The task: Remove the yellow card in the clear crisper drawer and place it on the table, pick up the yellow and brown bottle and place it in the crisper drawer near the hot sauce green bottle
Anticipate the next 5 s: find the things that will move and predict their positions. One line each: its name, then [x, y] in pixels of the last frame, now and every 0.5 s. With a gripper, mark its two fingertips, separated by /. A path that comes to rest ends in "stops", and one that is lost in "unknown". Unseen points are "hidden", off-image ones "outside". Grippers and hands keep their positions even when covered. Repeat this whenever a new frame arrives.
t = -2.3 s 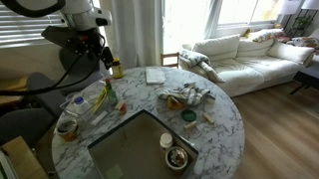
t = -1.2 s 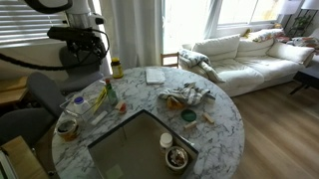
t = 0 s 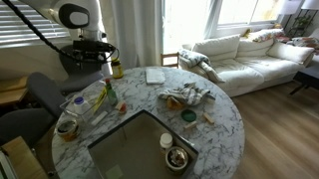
yellow card: [100, 99] [100, 99] [100, 99] [100, 99] [100, 99] [100, 99] [100, 99] [99, 99] [93, 92] [84, 81] [88, 72]
gripper: [100, 70]/[83, 69] [100, 76]/[83, 76] [104, 81]/[87, 82] [105, 84]/[88, 85] [107, 84]/[91, 86] [109, 85]/[93, 88] [110, 88]/[94, 90] [105, 90]/[99, 91] [99, 88]/[98, 88] [86, 75]/[85, 75] [86, 53]/[86, 53]

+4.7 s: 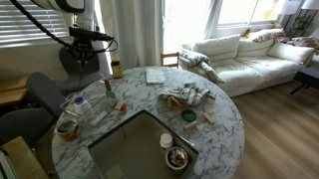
yellow card: [81, 78] [92, 69] [102, 65] [111, 64] [122, 72] [130, 84] [133, 92] [135, 97] [136, 101] [138, 103] [138, 103]
gripper: [84, 67]/[83, 67] [93, 51]/[93, 51] [99, 53]/[99, 53] [111, 50]/[111, 50] [127, 63]/[127, 63] [136, 77]/[136, 77] [140, 86]/[139, 86] [142, 96]/[141, 95] [147, 95]/[141, 91] [144, 67]/[133, 65] [131, 50]/[118, 49]

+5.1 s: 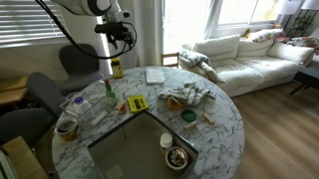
yellow and brown bottle: [117, 68] [117, 68] [117, 68] [117, 68] [117, 68] [117, 68] [117, 67] [118, 66] [113, 54] [102, 44] [96, 46]
gripper: [131, 50]/[118, 50] [132, 50]/[119, 49] [129, 54]/[117, 55] [125, 55]/[113, 56] [121, 58]/[110, 59] [119, 59]/[108, 60] [118, 60]/[111, 61] [120, 58]/[113, 59] [117, 46]/[109, 46] [106, 33]/[97, 31] [104, 37]/[94, 34]

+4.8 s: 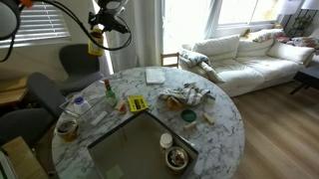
yellow and brown bottle: [96, 42] [95, 51] [94, 59] [91, 67] [91, 76] [91, 84] [88, 89] [91, 91] [95, 95] [96, 97] [97, 98]
gripper: [102, 34]/[93, 30] [104, 44]/[93, 40] [102, 48]/[90, 44] [99, 59]/[87, 55] [98, 67]/[86, 64] [97, 73]/[85, 71] [93, 79]/[81, 77] [96, 80]/[84, 79] [99, 85]/[87, 85] [101, 84]/[88, 84] [103, 81]/[87, 81]

